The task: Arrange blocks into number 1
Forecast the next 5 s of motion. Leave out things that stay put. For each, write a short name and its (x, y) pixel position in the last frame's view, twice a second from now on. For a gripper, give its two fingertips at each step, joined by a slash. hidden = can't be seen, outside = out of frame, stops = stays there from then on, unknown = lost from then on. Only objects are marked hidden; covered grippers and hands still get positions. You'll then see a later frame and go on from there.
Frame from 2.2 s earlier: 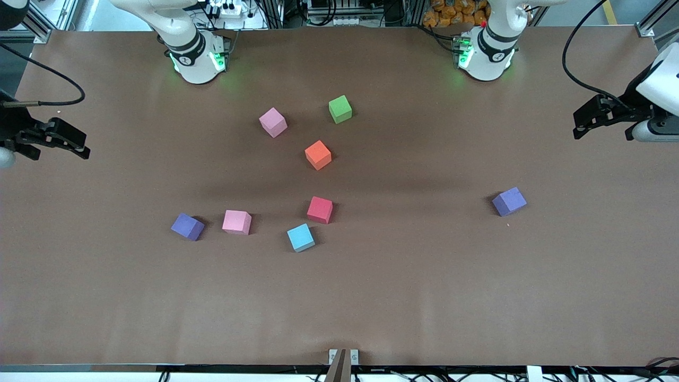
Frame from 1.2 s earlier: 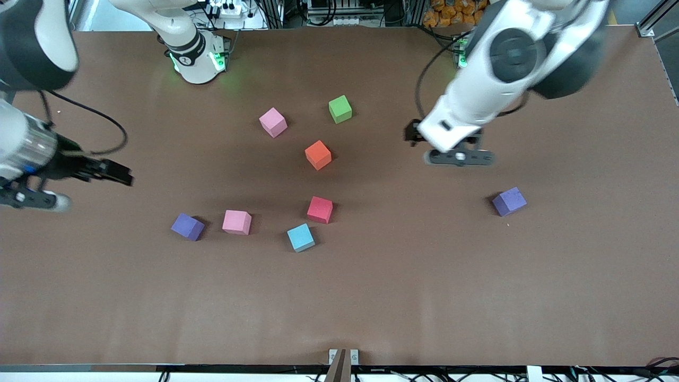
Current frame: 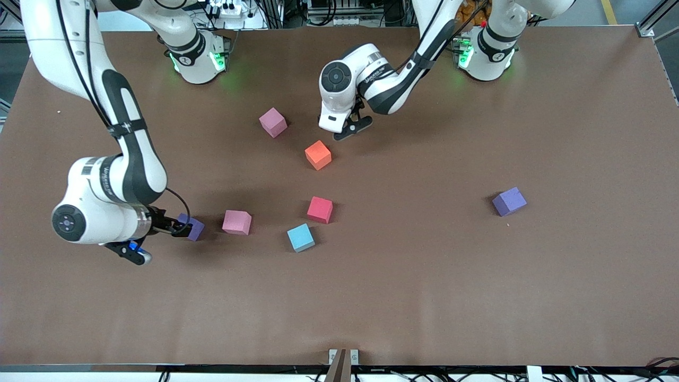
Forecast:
purple block: (188, 226) (188, 226) (188, 226) (187, 226) (187, 226) (176, 230) (176, 228) (199, 215) (228, 196) (238, 182) (234, 177)
robot's left gripper: (330, 125)/(353, 113) (328, 117)/(350, 106) (329, 113)/(348, 105) (328, 107)/(344, 103) (324, 98)/(339, 95) (324, 98)/(341, 95) (311, 103)/(337, 100) (318, 132)/(345, 125) (327, 162)/(352, 151) (317, 159)/(341, 148) (311, 156)/(334, 144)
robot's right gripper: (164, 213)/(189, 226) (168, 214)/(193, 227) (172, 216)/(196, 228) (177, 217)/(198, 228) (181, 220)/(197, 227) (170, 228)/(186, 235) (167, 224)/(185, 229) (184, 211)/(204, 214) (233, 188)/(253, 187) (232, 177)/(251, 175) (227, 172)/(246, 171)

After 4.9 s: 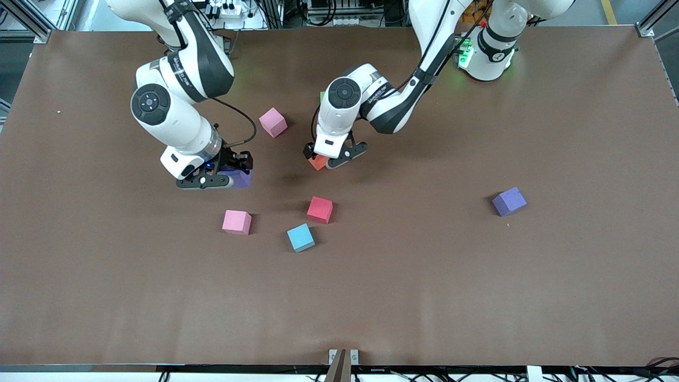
purple block: (234, 177) (233, 177) (232, 177) (232, 177) (232, 177) (232, 177) (237, 177) (279, 158) (319, 132) (330, 125) (331, 123)
orange block: (318, 155) (318, 155) (318, 155) (318, 155) (318, 155) (320, 161) (366, 194) (408, 219) (420, 226) (418, 223) (416, 218)
robot's left gripper: (313, 157)/(336, 145) (310, 154)/(333, 142) (307, 161)/(329, 147) (306, 160)/(328, 146) (307, 159)/(328, 146) (310, 161)/(325, 154) (357, 193)/(374, 185) (404, 223)/(420, 214) (409, 225)/(426, 216) (407, 223)/(424, 214) (405, 218)/(422, 209)
robot's right gripper: (228, 172)/(247, 171) (226, 172)/(245, 171) (226, 172)/(245, 171) (226, 172)/(245, 171) (226, 173)/(245, 172) (226, 173)/(245, 172) (229, 172)/(248, 172) (266, 158)/(285, 156) (313, 125)/(331, 124) (323, 124)/(340, 124) (322, 118)/(338, 118)

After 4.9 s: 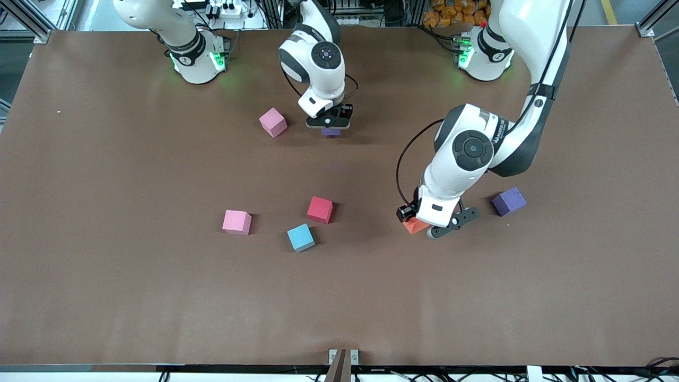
orange block: (416, 220) (417, 215) (417, 214) (401, 208) (369, 183) (351, 158) (338, 145) (333, 141) stops
robot's left gripper: (405, 219)/(422, 210) (406, 214)/(423, 205) (406, 213)/(423, 204) (391, 205)/(409, 198) (358, 176)/(377, 171) (338, 152)/(356, 150) (326, 144)/(343, 143) (323, 142)/(339, 141) (321, 137)/(338, 137) stops
robot's right gripper: (322, 121)/(339, 121) (322, 115)/(338, 115) (319, 113)/(344, 113) (303, 131)/(329, 134) (250, 173)/(279, 174) (214, 205)/(243, 203) (216, 218)/(243, 221) (217, 221)/(244, 224) (221, 223)/(246, 226) stops

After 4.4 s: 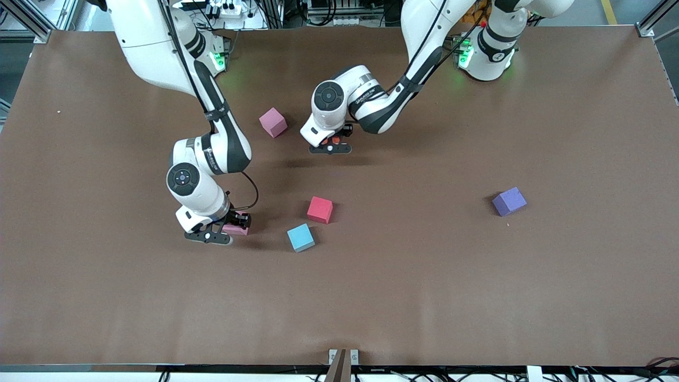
pink block: (236, 223) (239, 217) (242, 211) (247, 204) (254, 196) (272, 186) (313, 165) (329, 159) (330, 154) (331, 150) (331, 146)
robot's left gripper: (321, 137)/(338, 137) (320, 135)/(336, 135) (320, 135)/(336, 135) (318, 137)/(340, 136) (309, 144)/(336, 143) (337, 172)/(367, 168) (394, 207)/(426, 200) (414, 216)/(446, 209) (419, 215)/(452, 208) stops
robot's right gripper: (226, 224)/(244, 227) (225, 225)/(244, 227) (228, 213)/(247, 215) (238, 204)/(257, 205) (241, 197)/(259, 197) (260, 187)/(278, 187) (303, 166)/(322, 164) (319, 160)/(336, 159) (326, 151)/(343, 149) (325, 150)/(342, 147) (318, 152)/(343, 149)

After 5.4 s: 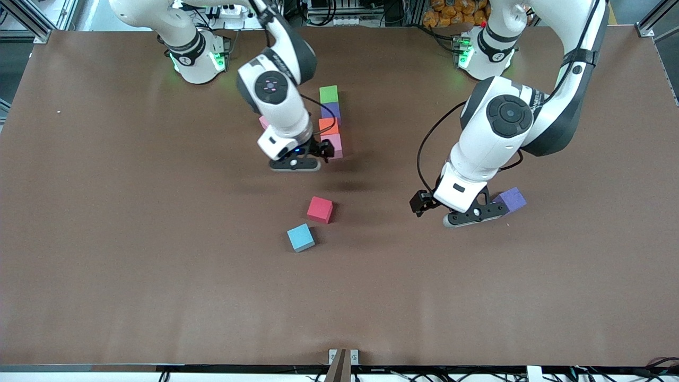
red block: (319, 210) (319, 210) (319, 210) (319, 210) (319, 210) (319, 210) (319, 210) (318, 210) (319, 214) hidden (342, 181)
robot's left gripper: (419, 214)/(451, 207) (409, 210)/(442, 204) (362, 202)/(394, 203) (324, 196)/(354, 207) (305, 192)/(332, 205) (305, 198)/(331, 210) (306, 202)/(333, 212) (306, 203)/(329, 211) (311, 209)/(327, 213) (338, 198)/(355, 198) (331, 181)/(346, 179)
robot's right gripper: (296, 160)/(325, 160) (239, 171)/(273, 170) (153, 181)/(191, 178) (116, 182)/(156, 180) (78, 187)/(119, 185) (69, 185)/(110, 183) (70, 185)/(112, 184) stops

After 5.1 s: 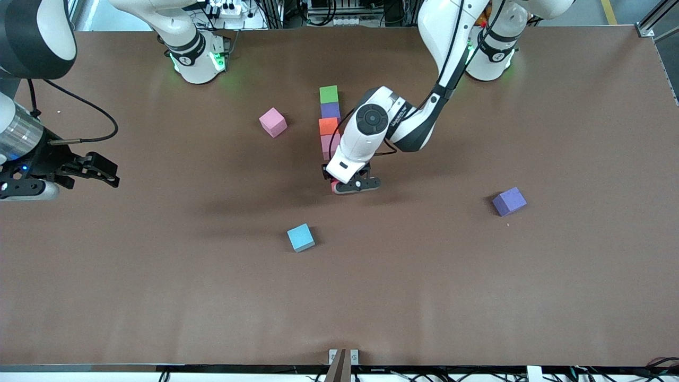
red block: (342, 181) (340, 173) (337, 167) (332, 164) stops
robot's left gripper: (331, 180)/(347, 178) (329, 170)/(345, 169) (327, 166)/(343, 166) (322, 162)/(337, 162) (323, 162)/(339, 163) (317, 159)/(342, 161) (317, 170)/(346, 172) (405, 203)/(437, 196) (505, 196)/(543, 191) (577, 173)/(619, 171) (593, 157)/(637, 153)
robot's right gripper: (75, 185)/(117, 184) (76, 185)/(117, 184) (76, 185)/(118, 184) (77, 185)/(118, 184) (78, 185)/(119, 184) (78, 186)/(119, 184) (78, 186)/(119, 184) (80, 186)/(121, 184) (78, 184)/(119, 182) (56, 169)/(100, 166) (41, 164)/(87, 161)

